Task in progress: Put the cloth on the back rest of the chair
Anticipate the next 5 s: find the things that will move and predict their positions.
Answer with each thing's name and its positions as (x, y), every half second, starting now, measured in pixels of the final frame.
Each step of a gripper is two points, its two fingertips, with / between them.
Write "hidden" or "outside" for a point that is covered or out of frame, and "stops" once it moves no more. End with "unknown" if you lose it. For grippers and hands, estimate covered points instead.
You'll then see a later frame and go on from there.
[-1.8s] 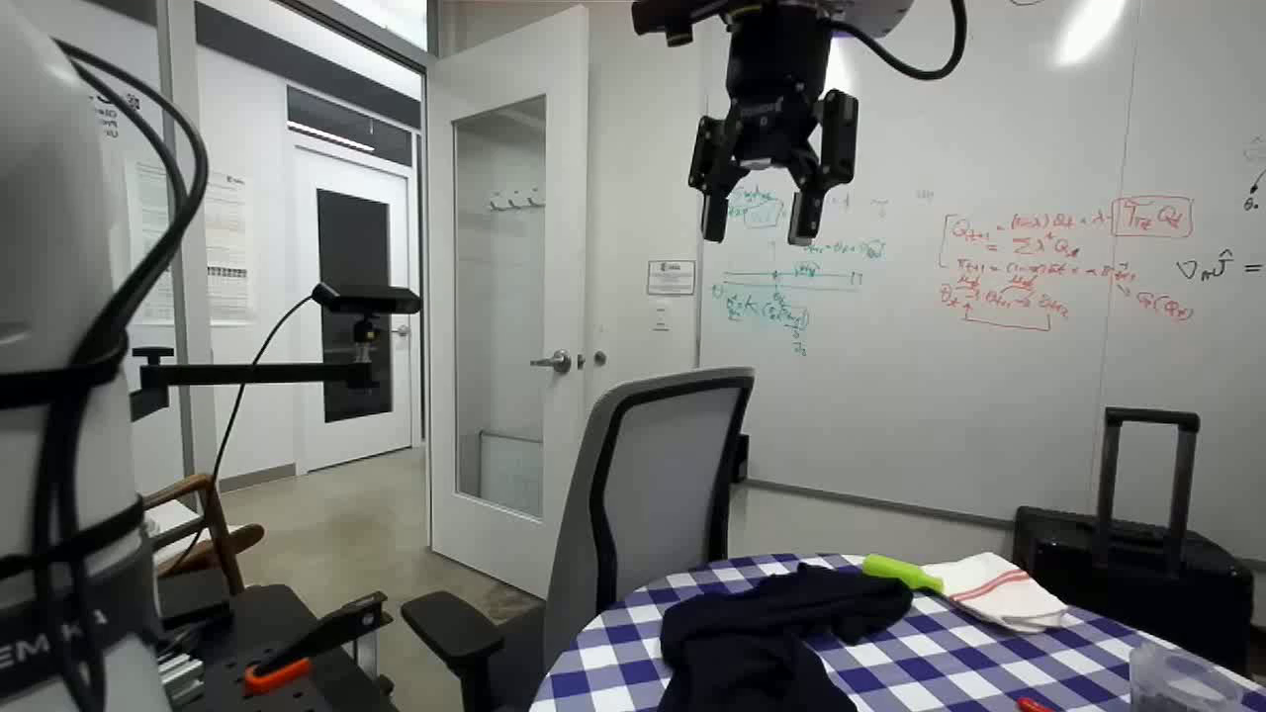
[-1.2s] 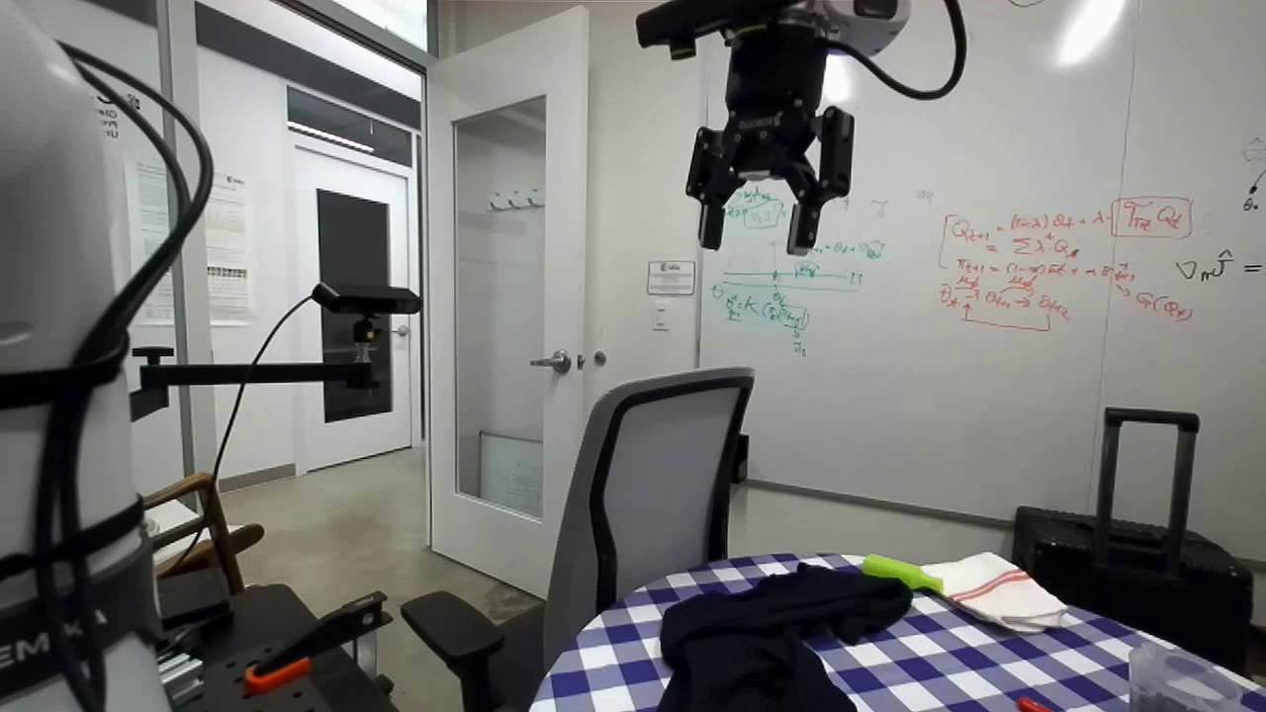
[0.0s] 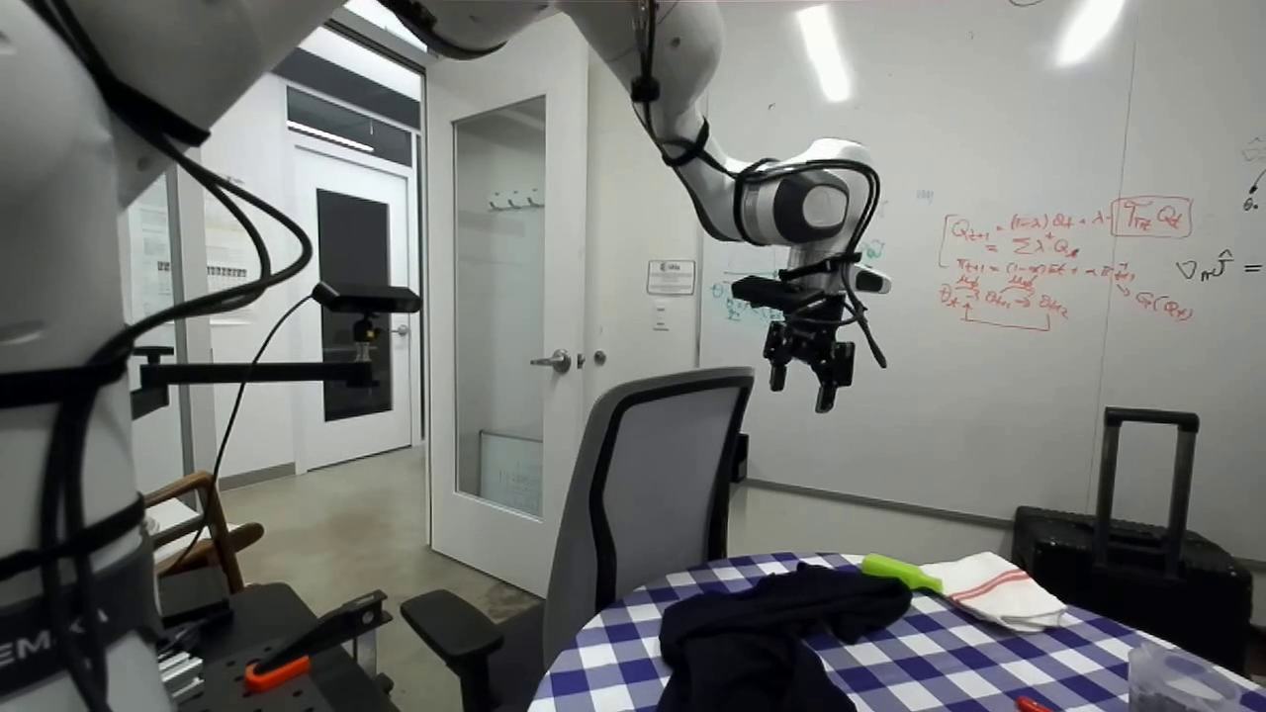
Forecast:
gripper: (819, 411)/(777, 391) (823, 460)/(782, 444) (828, 502)/(786, 484) (816, 530)/(774, 509) (815, 560)/(772, 537) (824, 579)/(781, 556) (822, 597)/(779, 575) (817, 608)/(773, 587) (815, 597)/(771, 578) (799, 595)/(756, 574) (791, 597)/(751, 573)

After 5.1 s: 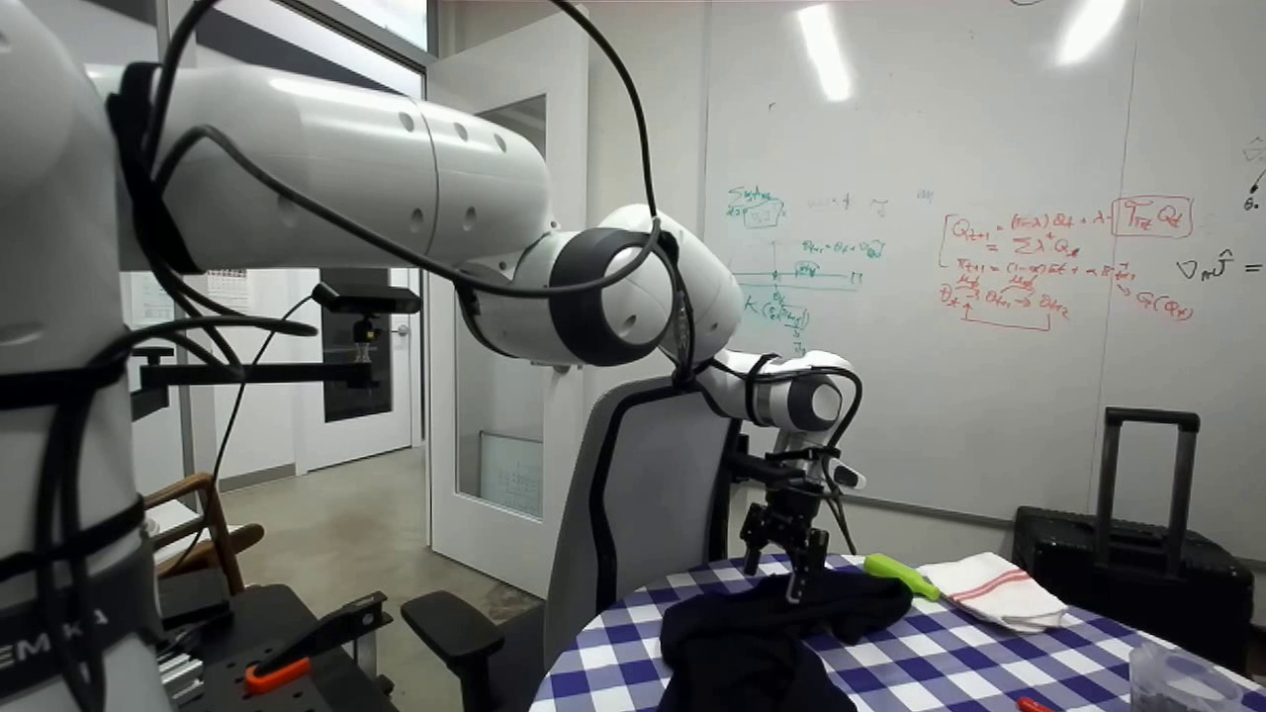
black cloth: (773, 637) (773, 637) (773, 637) (775, 636) (799, 617) (872, 563) (858, 518) (828, 453) (797, 388) (770, 384) (745, 421)
gripper: (790, 599)/(750, 575) (778, 604)/(747, 582) (756, 609)/(747, 602) (765, 590)/(764, 589) (844, 513)/(842, 512) (865, 408)/(863, 408) (875, 317)/(874, 317) (867, 262)/(865, 262) (808, 220)/(807, 221) (756, 178)/(755, 179) (671, 223)/(670, 224)

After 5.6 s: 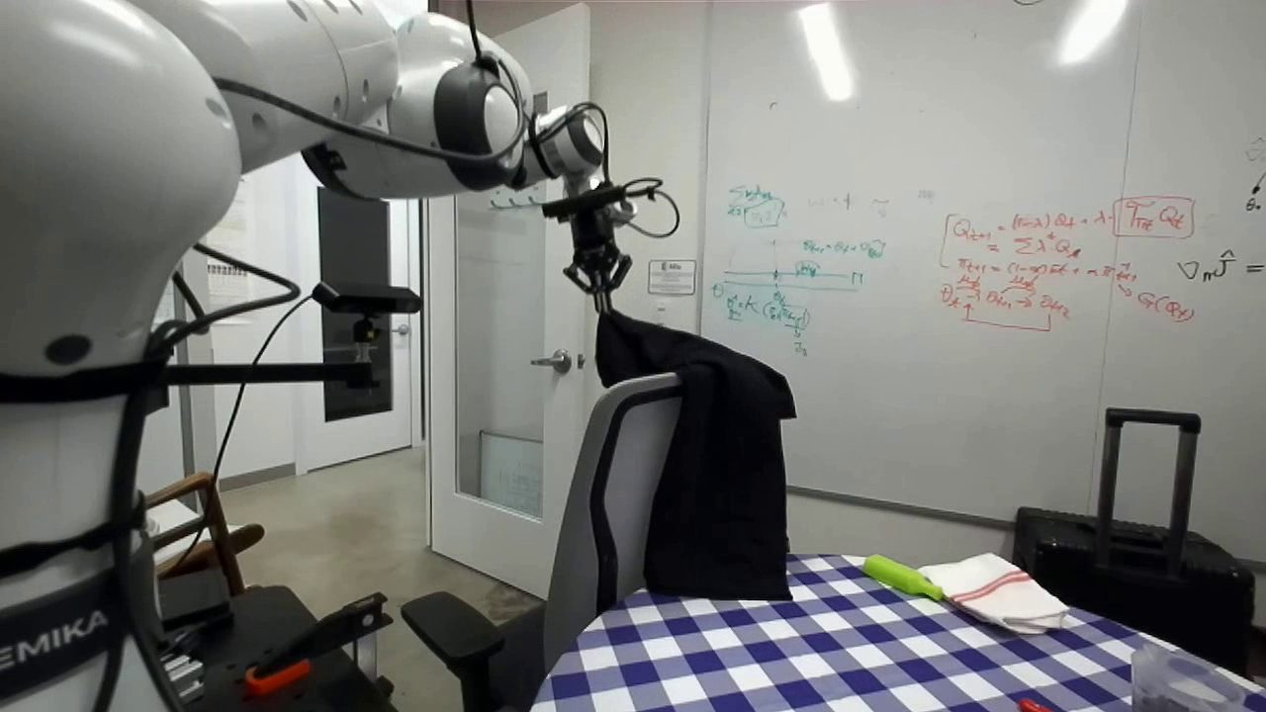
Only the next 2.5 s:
gripper: (607, 314)/(605, 315) (618, 369)/(597, 373) (647, 333)/(601, 344) (714, 299)/(661, 305) (815, 323)/(754, 319) (853, 372)/(797, 362)

